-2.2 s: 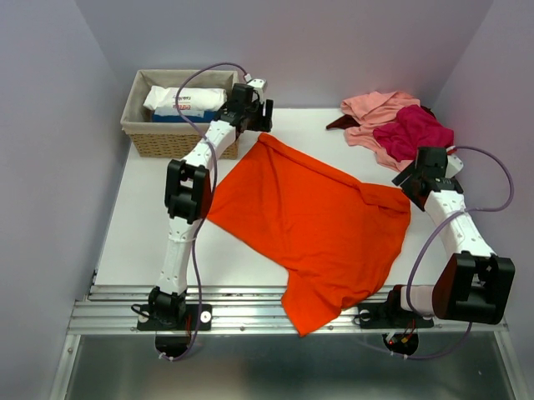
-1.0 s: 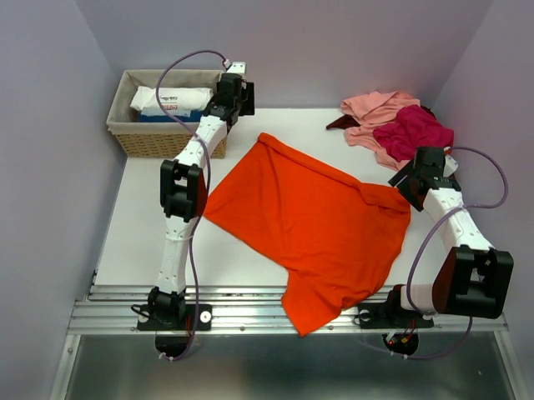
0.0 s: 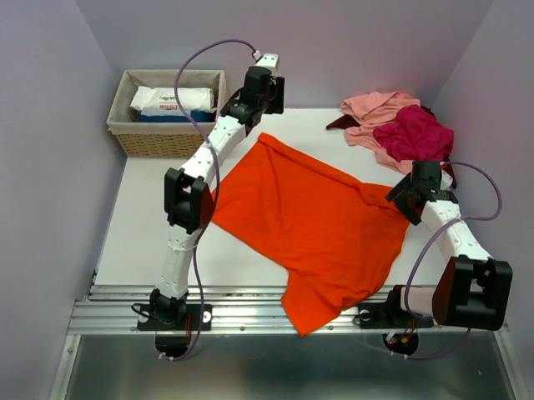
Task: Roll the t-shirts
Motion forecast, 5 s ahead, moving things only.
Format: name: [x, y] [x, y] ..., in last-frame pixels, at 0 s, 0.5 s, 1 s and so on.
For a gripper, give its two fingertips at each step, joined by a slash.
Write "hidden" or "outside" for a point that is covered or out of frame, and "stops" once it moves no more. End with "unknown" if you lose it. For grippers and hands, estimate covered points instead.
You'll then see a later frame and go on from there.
orange t-shirt: [314, 228] [314, 228] [314, 228] [314, 228] [314, 228] [314, 227] [313, 225] [313, 220] [312, 215] [310, 214] [307, 216]
robot's left gripper: [264, 101]/[279, 102] [258, 137]/[269, 135] [257, 140]/[270, 137] [263, 139]/[266, 139] [264, 132]/[264, 132] [267, 127]/[267, 127] [267, 127]/[267, 127] [267, 126]/[267, 126] [260, 117]/[260, 117] [264, 115]/[264, 115] [258, 115]/[258, 115]
robot's right gripper: [391, 201]/[406, 215] [389, 201]/[404, 215] [387, 203]/[403, 217] [387, 203]/[402, 217] [402, 208]/[414, 222] [405, 203]/[411, 211] [407, 208]/[408, 209] [412, 202]/[412, 202] [426, 178]/[426, 178] [423, 176]/[423, 176] [392, 194]/[392, 194]

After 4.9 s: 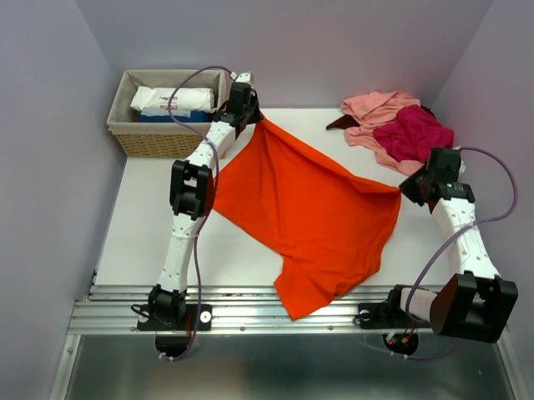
orange t-shirt: [307, 215] [305, 219] [304, 224] [303, 225] [303, 226] [302, 226] [301, 227] [301, 227] [301, 227] [304, 225] [308, 223]
robot's left gripper: [259, 114]/[259, 114] [257, 120]/[257, 120] [252, 133]/[252, 133] [248, 132]/[248, 132] [244, 138]/[244, 138] [241, 146]/[241, 146] [238, 149]/[238, 149] [234, 150]/[245, 151] [251, 142]/[263, 143] [255, 151]/[266, 151] [251, 154]/[262, 154]
robot's right gripper: [402, 189]/[402, 189] [383, 208]/[383, 208] [384, 226]/[384, 226] [381, 231]/[381, 231] [379, 233]/[379, 233] [376, 234]/[376, 234] [368, 237]/[368, 237] [355, 246]/[368, 252] [363, 231]/[378, 241] [380, 220]/[385, 224] [390, 217]/[394, 221]

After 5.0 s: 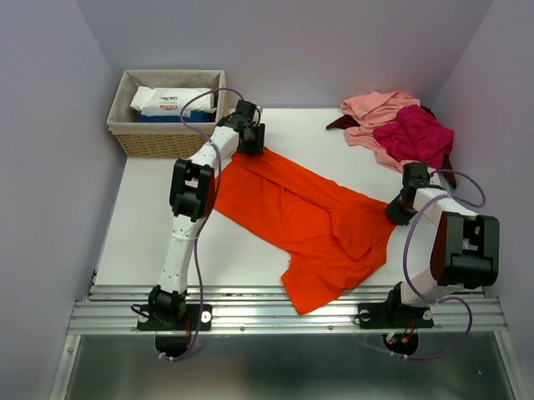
orange t-shirt: [308, 223] [318, 209] [322, 204] stops
robot's left gripper: [251, 154]/[262, 154] [256, 146]/[267, 145] [260, 142]/[271, 142] [242, 128]/[254, 126] [221, 194]/[233, 191] [217, 194]/[226, 189] [223, 188]/[223, 188] stops
robot's right gripper: [390, 217]/[395, 221] [401, 203]/[405, 207] [403, 192]/[412, 201] [385, 203]/[399, 214] [331, 237]/[347, 243] [324, 248]/[341, 252] [319, 285]/[333, 281] [322, 283]/[325, 282] [315, 281]/[323, 278] [315, 279]/[319, 278] [316, 276]/[325, 274]

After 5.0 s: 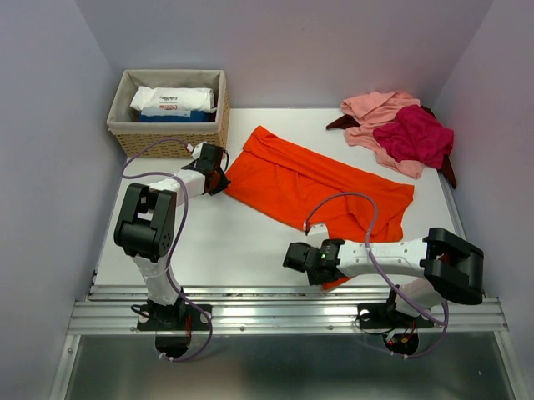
orange t-shirt: [322, 202] [322, 202] [324, 194] [326, 190] [324, 188] [323, 190] [318, 191] [315, 191] [316, 189] stops
robot's left gripper: [224, 187]/[224, 187] [225, 185]/[225, 185] [228, 174]/[228, 174] [234, 156]/[234, 156] [234, 156]/[234, 156] [225, 171]/[225, 171] [217, 184]/[217, 184] [217, 181]/[217, 181] [220, 164]/[220, 164] [228, 152]/[228, 152] [231, 150]/[231, 150]
robot's right gripper: [316, 276]/[325, 274] [324, 273]/[324, 273] [338, 242]/[338, 242] [355, 217]/[355, 217] [364, 200]/[364, 200] [350, 216]/[350, 216] [351, 233]/[351, 233] [360, 234]/[360, 234] [363, 224]/[363, 224] [370, 204]/[370, 204] [370, 197]/[370, 197]

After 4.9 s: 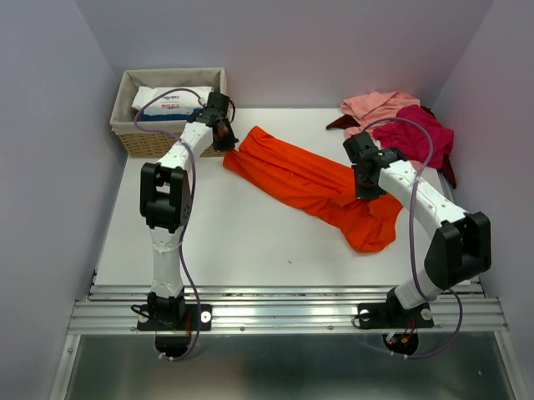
robot's left gripper: [231, 149]/[231, 149] [233, 152]/[233, 152] [244, 154]/[244, 154] [246, 145]/[246, 145] [243, 148]/[243, 148] [240, 149]/[254, 147] [246, 152]/[260, 150] [246, 156]/[260, 154] stops
robot's right gripper: [370, 199]/[370, 199] [369, 196]/[369, 196] [371, 196]/[371, 196] [376, 196]/[376, 196] [377, 193]/[377, 193] [370, 183]/[370, 183] [373, 177]/[373, 177] [357, 167]/[378, 164] [367, 176]/[380, 180] [354, 194]/[354, 194] [344, 188]/[344, 188]

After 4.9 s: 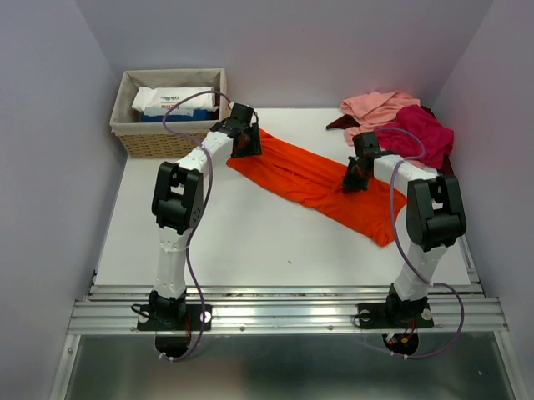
orange t-shirt: [322, 185] [322, 185] [322, 184] [321, 186] [319, 187] [306, 190] [282, 196] [268, 194] [262, 194] [264, 194] [271, 195]
robot's left gripper: [245, 156]/[259, 154] [244, 156]/[258, 154] [244, 155]/[258, 153] [249, 157]/[262, 156] [251, 161]/[264, 161] [237, 194]/[251, 194] [234, 241]/[249, 240] [229, 233]/[244, 231] [226, 208]/[242, 205] [200, 183]/[216, 178] [203, 184]/[219, 180]
robot's right gripper: [345, 190]/[345, 190] [341, 182]/[341, 182] [350, 171]/[350, 171] [375, 207]/[375, 207] [375, 210]/[375, 210] [371, 204]/[371, 204] [332, 179]/[332, 179] [301, 140]/[301, 140] [301, 129]/[305, 130] [273, 206]/[278, 206] [280, 213]/[285, 214]

